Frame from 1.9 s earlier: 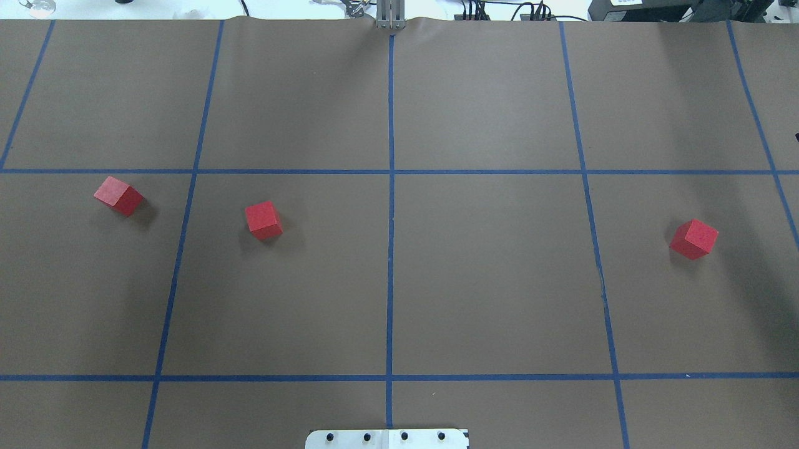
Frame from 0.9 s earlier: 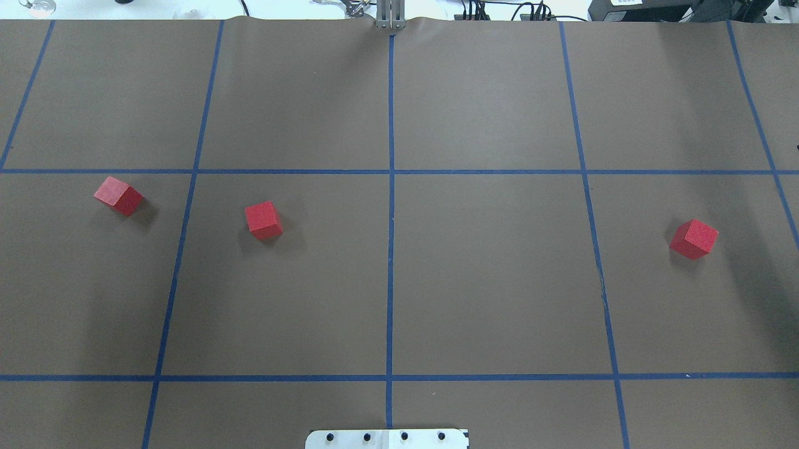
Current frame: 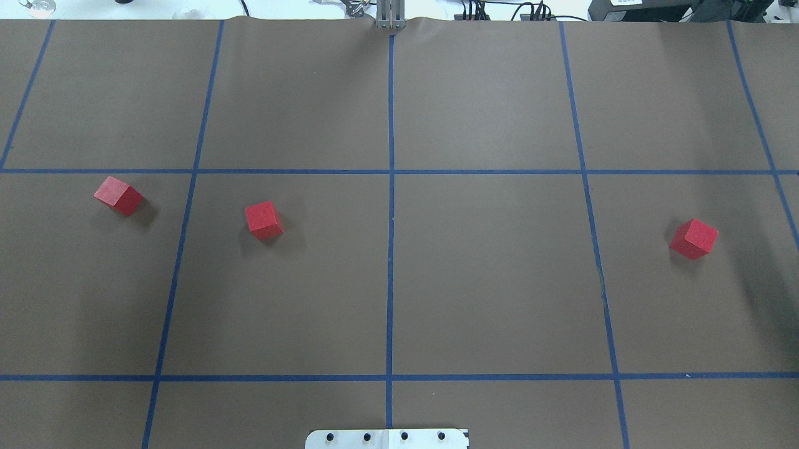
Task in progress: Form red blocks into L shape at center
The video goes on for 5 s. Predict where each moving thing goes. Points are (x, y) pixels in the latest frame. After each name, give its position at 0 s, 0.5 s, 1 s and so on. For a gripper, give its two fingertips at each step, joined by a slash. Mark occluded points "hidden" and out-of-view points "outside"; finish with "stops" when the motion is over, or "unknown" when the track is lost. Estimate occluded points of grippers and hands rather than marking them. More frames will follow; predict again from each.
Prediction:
red cube: (694, 238) (694, 238) (694, 238) (694, 238) (694, 240) (693, 242) (693, 241) (689, 246) (661, 215) (522, 206) (407, 219)
robot's right gripper: (777, 183)/outside (723, 206)/(754, 191) (677, 233)/(706, 210) (667, 242)/(691, 218) (677, 232)/(697, 209) (688, 230)/(708, 206) (681, 244)/(700, 220) (683, 251)/(697, 231) (648, 214)/(667, 204) (499, 201)/(525, 202) (396, 209)/(423, 214)

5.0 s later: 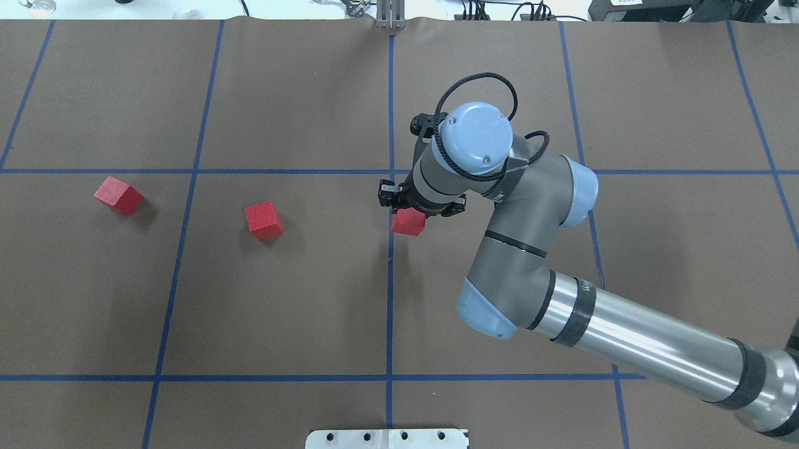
red cube: (409, 218) (384, 229) (388, 235) stops
robot's left gripper: outside outside outside outside outside/(13, 176) (92, 185)/(141, 170) (198, 216)/(245, 202) (234, 218)/(279, 203) (238, 228)/(282, 214) (242, 230)/(281, 217) (260, 222)/(286, 213)
robot's right gripper: (400, 209)/(427, 213) (373, 220)/(400, 225) (379, 228)/(405, 233) (382, 231)/(408, 234) (376, 230)/(411, 233) (391, 218)/(438, 221) (477, 209)/(525, 207) (492, 212)/(539, 208) (493, 213)/(540, 209) (496, 214)/(543, 210) (504, 212)/(551, 208)

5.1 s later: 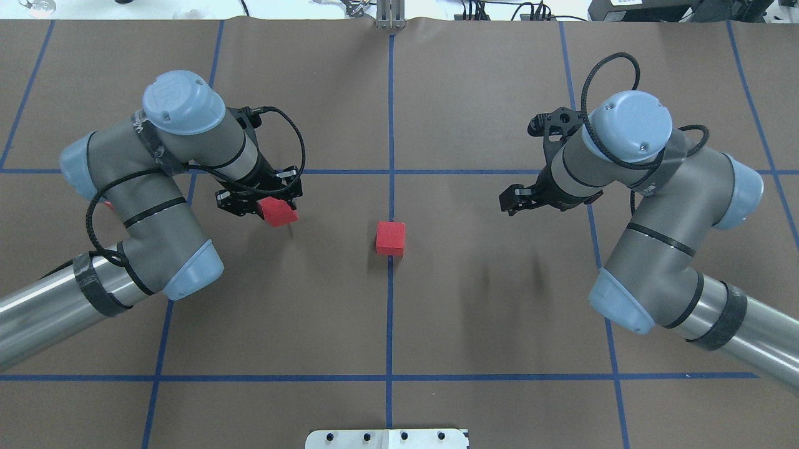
red cube: (277, 208) (328, 180) (376, 178) (388, 190) (393, 197) (392, 200) (393, 206) stops
robot's left gripper: (267, 216)/(293, 207) (326, 179)/(352, 174) (365, 181)/(391, 180) (380, 195)/(406, 195) (382, 200)/(408, 201) (380, 204)/(407, 204) (381, 211)/(408, 212) stops
robot's right gripper: (511, 211)/(558, 206) (563, 205)/(610, 197) stops

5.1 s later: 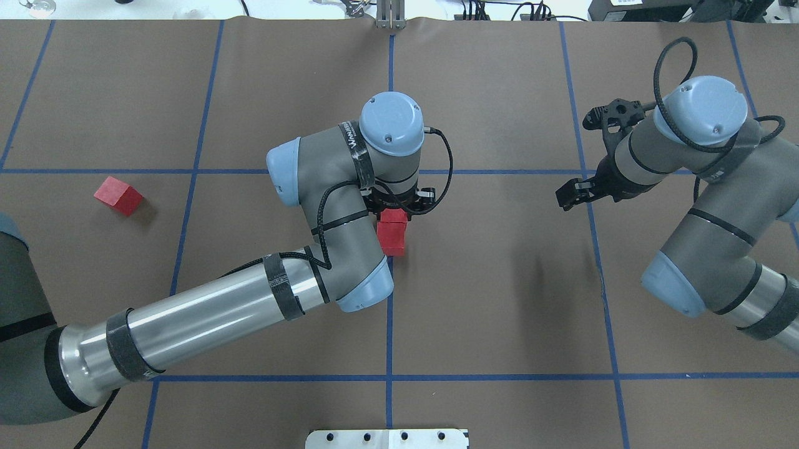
robot's left gripper: (382, 216)/(408, 216) (379, 218)/(408, 219) (374, 214)/(419, 215) (356, 199)/(404, 199) (246, 198)/(294, 202) (117, 162)/(164, 175) (79, 155)/(116, 180) (85, 173)/(116, 198) (92, 171)/(123, 195) (92, 174)/(124, 196) (97, 176)/(129, 198)

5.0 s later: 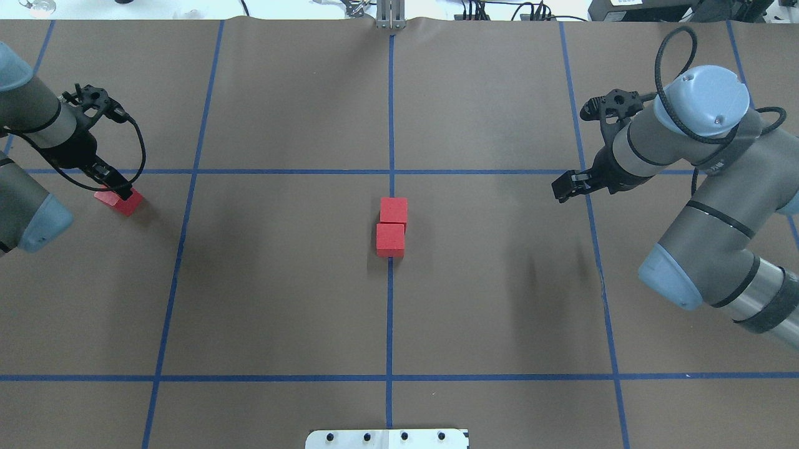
red cube: (119, 196) (122, 196) (136, 189) (176, 170) (242, 175) (306, 188) (336, 194) (352, 194) (360, 198) stops
robot's left gripper: (96, 176)/(129, 198) (104, 183)/(132, 201) (126, 180)/(146, 192) (164, 162)/(189, 167) (231, 174)/(258, 167) (305, 199)/(326, 181) (334, 206)/(345, 183) (350, 205)/(354, 181) (356, 209)/(359, 185) stops

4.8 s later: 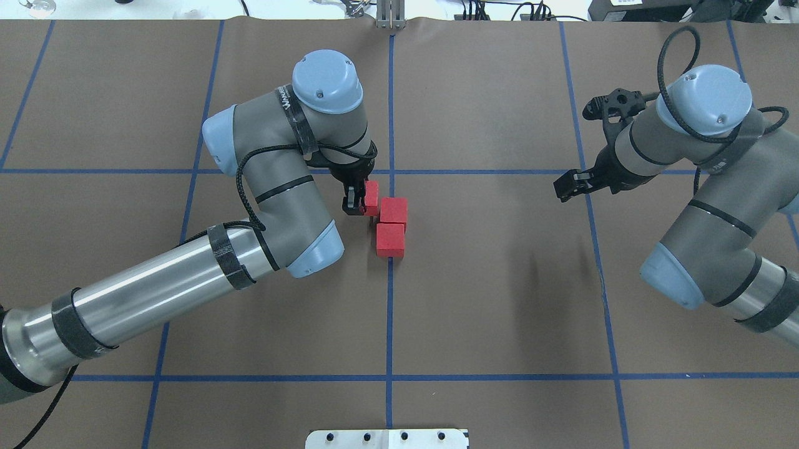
red cube: (365, 198) (363, 200) (362, 202) (362, 204) (362, 206) (363, 208) (366, 210) (366, 210) stops
robot's left gripper: (362, 209)/(364, 185) (359, 211)/(360, 187) (359, 213)/(360, 189) (360, 214)/(361, 190) (359, 217)/(360, 192) (360, 220)/(361, 196) (364, 222)/(365, 197) (364, 223)/(365, 198) (365, 236)/(368, 195) (361, 243)/(365, 201) (343, 244)/(348, 203)

